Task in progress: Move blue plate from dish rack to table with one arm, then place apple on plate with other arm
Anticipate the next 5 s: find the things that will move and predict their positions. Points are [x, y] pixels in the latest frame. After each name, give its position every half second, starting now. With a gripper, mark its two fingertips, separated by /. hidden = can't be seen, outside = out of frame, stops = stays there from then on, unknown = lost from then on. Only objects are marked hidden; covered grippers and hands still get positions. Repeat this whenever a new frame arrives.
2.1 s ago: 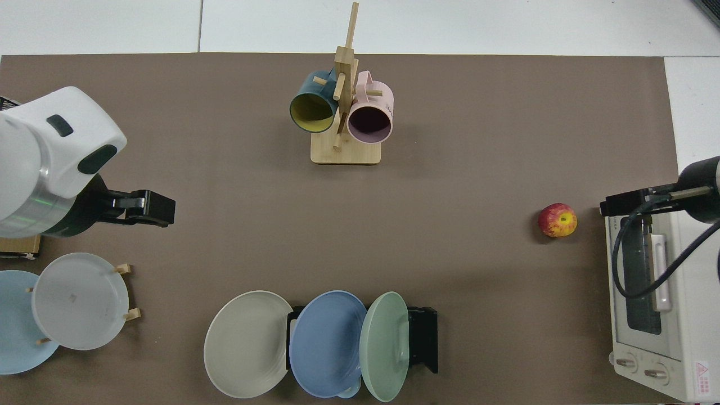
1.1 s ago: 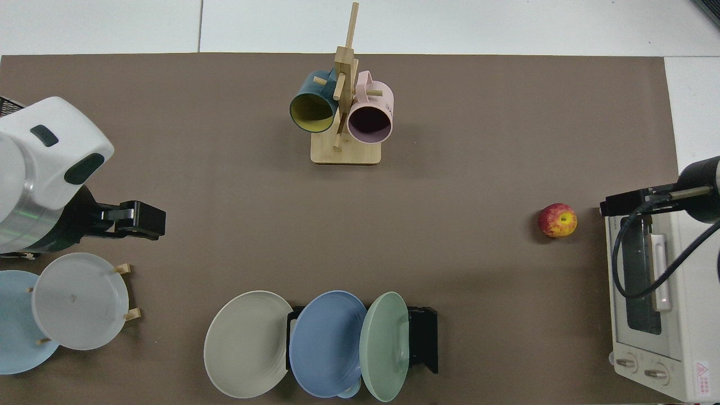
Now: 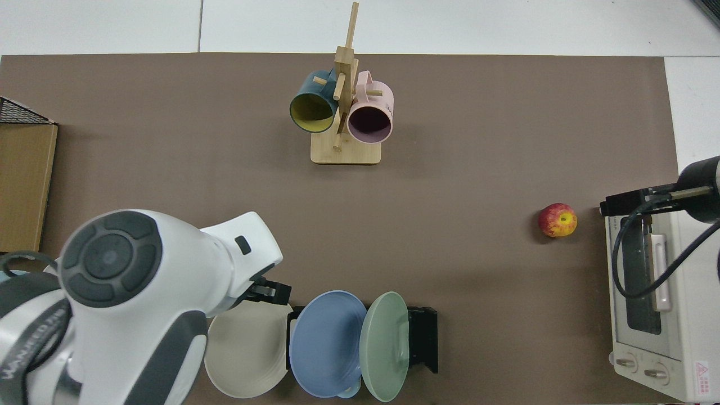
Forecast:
blue plate: [331, 344] [331, 344] [331, 344] [325, 346] [306, 323] [281, 270] [311, 238] [328, 225] [352, 226] stops
red-yellow apple: [557, 220] [557, 220] [557, 220] [557, 220] [557, 220] [557, 220] [557, 220] [557, 220] [557, 220] [556, 219] [537, 196]
robot's left gripper: [276, 294]/[223, 282] [320, 324]/[273, 312] [329, 336]/[288, 326] [318, 335]/[306, 332] [293, 316]/[285, 315] [258, 261]/[250, 261] [291, 229]/[285, 230] [307, 219]/[302, 220] [324, 216]/[309, 217] [325, 220]/[301, 221] [241, 245]/[190, 238]
robot's right gripper: [661, 204]/[606, 209] [661, 204]/[606, 209] [662, 203]/[607, 209] [640, 181]/[588, 187] [590, 190]/[546, 196] [582, 202]/[543, 210] [572, 210]/[535, 217] [570, 211]/[533, 219] [573, 213]/[537, 221] [564, 218]/[537, 224] [547, 190]/[518, 196]

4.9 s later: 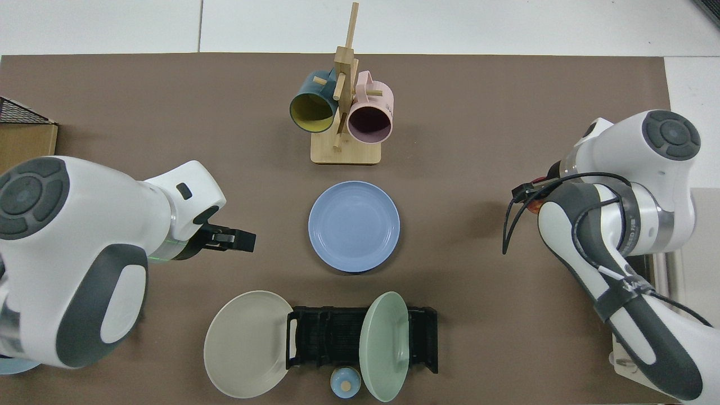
red-yellow apple: [544, 197] [466, 199] [381, 226] hidden hidden hidden [350, 236] stops
robot's left gripper: [251, 243]/[204, 238] [163, 223]/[98, 218] [169, 204]/[106, 198] [162, 202]/[97, 196] [152, 208]/[83, 202] [152, 217]/[83, 211] [151, 229]/[83, 224] [148, 228]/[80, 224] [145, 226]/[76, 221] stops
robot's right gripper: [552, 193]/[523, 199] [476, 188]/[444, 194] [380, 225]/[349, 225] [365, 226]/[336, 226] [364, 233]/[335, 233] [369, 233]/[330, 234] [418, 203]/[374, 202] [526, 186]/[479, 192] [604, 195]/[553, 200] [624, 198]/[570, 204] [631, 195]/[577, 201]

